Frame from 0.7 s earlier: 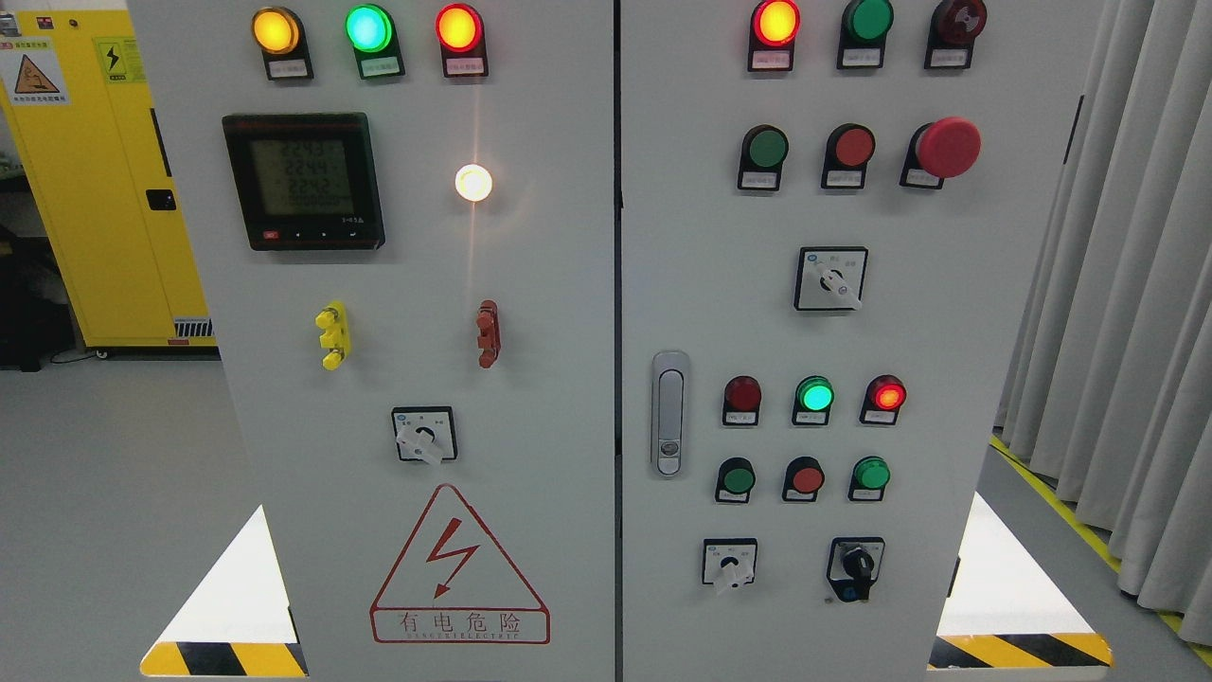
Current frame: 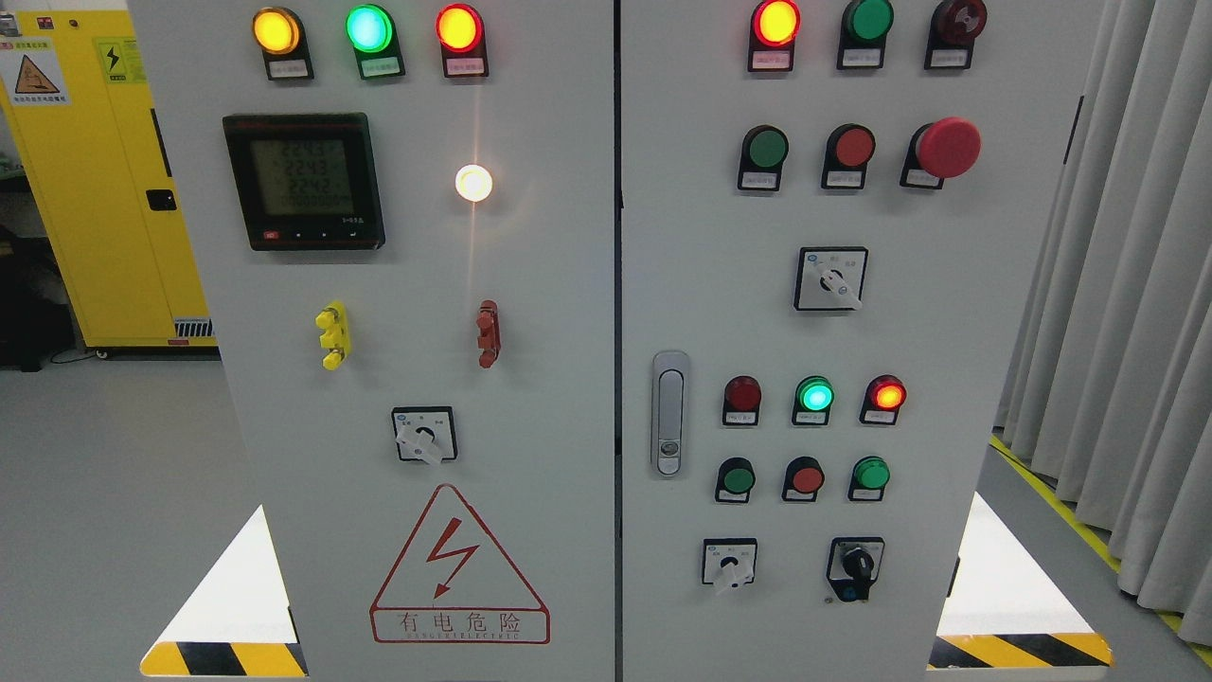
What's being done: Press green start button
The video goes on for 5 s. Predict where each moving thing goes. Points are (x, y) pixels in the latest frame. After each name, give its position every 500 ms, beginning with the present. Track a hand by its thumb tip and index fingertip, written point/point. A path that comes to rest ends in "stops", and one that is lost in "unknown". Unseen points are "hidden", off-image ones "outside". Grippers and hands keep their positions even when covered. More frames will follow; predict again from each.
robot hand: outside outside outside outside outside outside (769, 680)/(753, 629) (756, 671)/(741, 568) (756, 644)/(738, 529) (758, 619)/(740, 501) (761, 602)/(746, 491)

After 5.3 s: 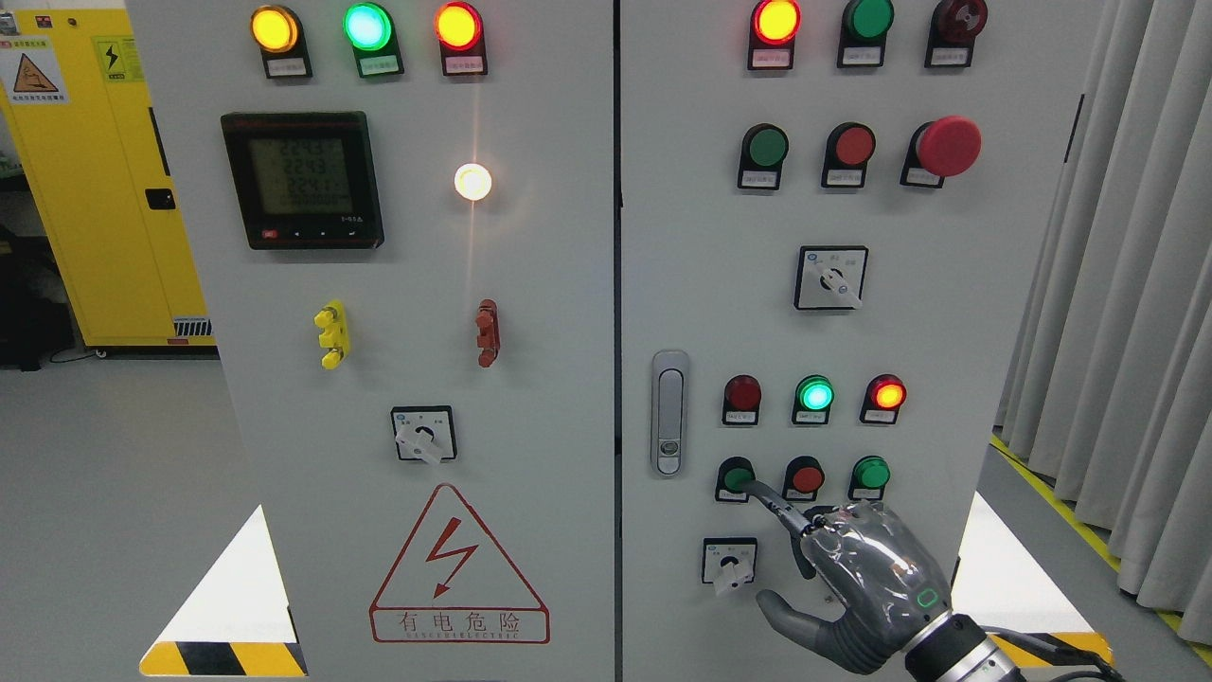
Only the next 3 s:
robot hand: (761, 595)/(748, 487) (761, 593)/(746, 485) (761, 593)/(748, 486) (766, 597)/(751, 493) (769, 618)/(757, 511) (802, 667)/(789, 555) (842, 680)/(794, 546)

